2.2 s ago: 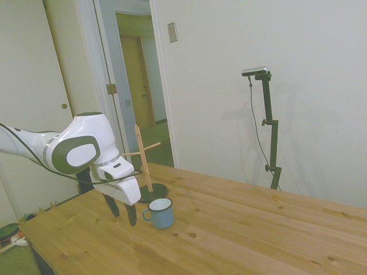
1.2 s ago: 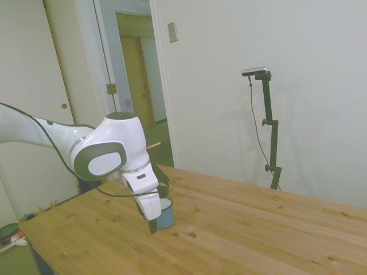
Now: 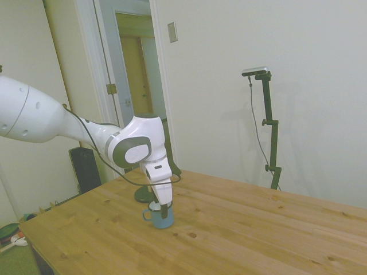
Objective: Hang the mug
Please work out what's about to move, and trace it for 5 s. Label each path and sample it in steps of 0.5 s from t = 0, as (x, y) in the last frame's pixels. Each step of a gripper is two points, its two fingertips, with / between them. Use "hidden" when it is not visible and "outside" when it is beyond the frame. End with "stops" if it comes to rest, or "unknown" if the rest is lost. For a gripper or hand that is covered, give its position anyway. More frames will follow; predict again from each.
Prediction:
blue enamel mug: (161, 214) (160, 213) (159, 213) (159, 213) (159, 215) (159, 196) (158, 171) (156, 146) (160, 132) (166, 129) (166, 126)
robot gripper: (165, 218)/(157, 203) (165, 221)/(157, 206) (164, 223)/(158, 211) (163, 222)/(161, 217) (164, 225)/(162, 221) (166, 205)/(163, 201) (167, 178)/(163, 175) (165, 152)/(162, 149) (168, 137)/(165, 135) (174, 134)/(171, 132) (175, 132)/(171, 129)

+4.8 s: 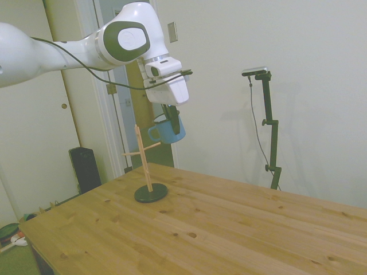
blue enamel mug: (169, 128) (162, 123) (160, 122) (158, 124) (153, 124) (153, 126) (156, 128) (154, 127) (150, 128) stops
robot gripper: (177, 134)/(174, 132) (171, 128)/(167, 126) (169, 126)/(165, 124) (166, 128)/(163, 126) (161, 128)/(158, 126) (159, 130)/(156, 128) (163, 132)/(160, 131) (161, 130)/(158, 128) (156, 132)/(153, 131) stops

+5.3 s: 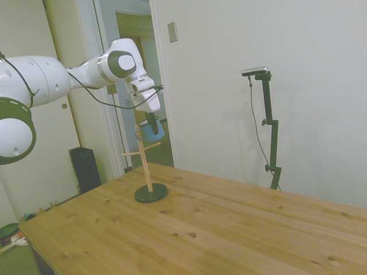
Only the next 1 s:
blue enamel mug: (151, 130) (154, 133) (140, 149)

